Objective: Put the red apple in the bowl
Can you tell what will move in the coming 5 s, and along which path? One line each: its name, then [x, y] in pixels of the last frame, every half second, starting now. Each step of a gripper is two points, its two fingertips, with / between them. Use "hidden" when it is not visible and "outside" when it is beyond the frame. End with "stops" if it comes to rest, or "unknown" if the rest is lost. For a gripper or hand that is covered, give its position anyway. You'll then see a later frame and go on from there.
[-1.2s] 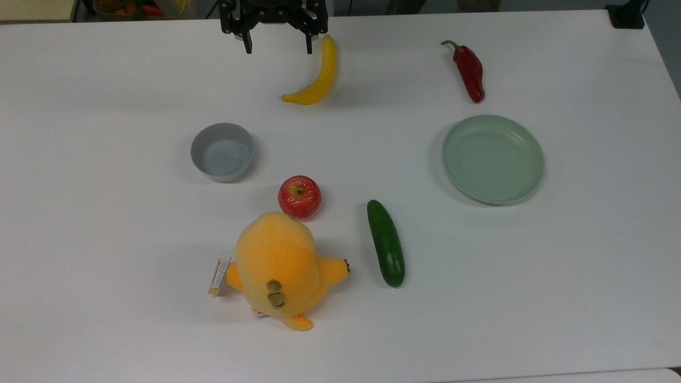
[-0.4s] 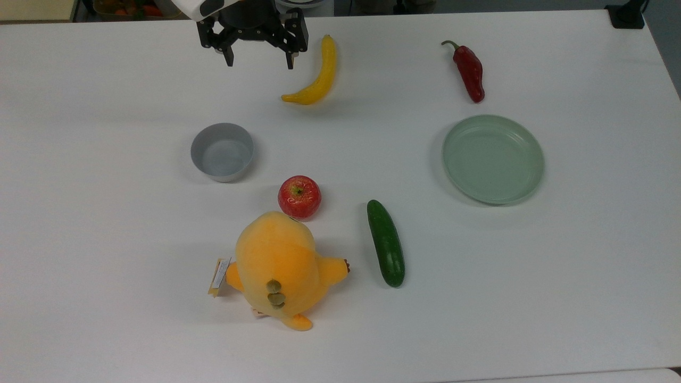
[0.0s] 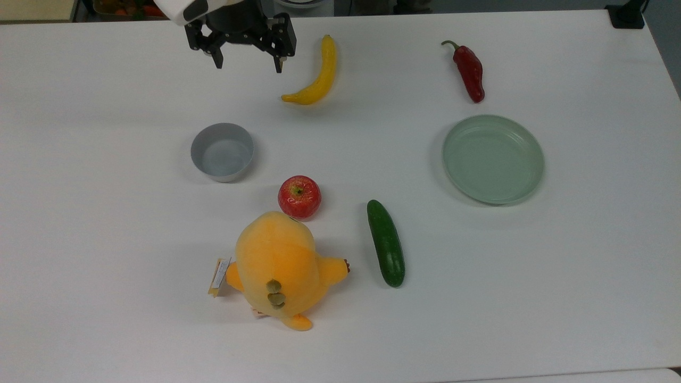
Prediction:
red apple: [299, 197] [299, 197] [299, 197] [299, 197] [299, 197] [299, 197] [300, 198] [301, 199] [292, 198] [258, 181] [229, 156]
gripper: [224, 65]/[277, 69] [227, 89]/[280, 94] [247, 126]/[297, 134] [267, 158]/[316, 166] [276, 173]/[323, 180] [277, 183]/[325, 190] [280, 192]/[322, 198] [285, 194]/[320, 200] [282, 194]/[318, 201] [240, 175]/[277, 184] [202, 142]/[238, 151]

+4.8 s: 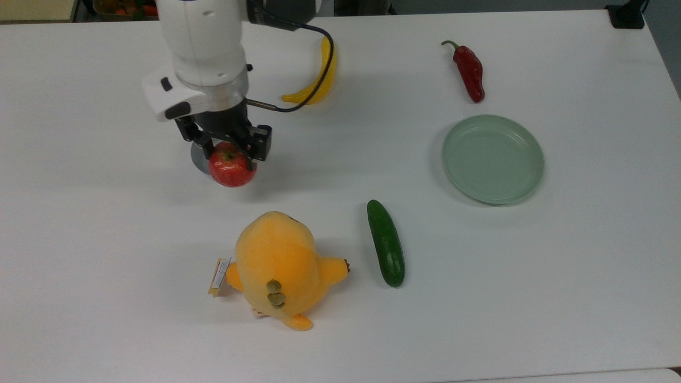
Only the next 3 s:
red apple: [232, 164] [226, 148] [223, 150] [222, 146] stops
gripper: [212, 155]/[249, 165] [204, 137]/[241, 143] [206, 146]/[240, 153] [198, 142]/[245, 151] [193, 125]/[243, 134] [216, 89]/[268, 97] [260, 73]/[315, 77]

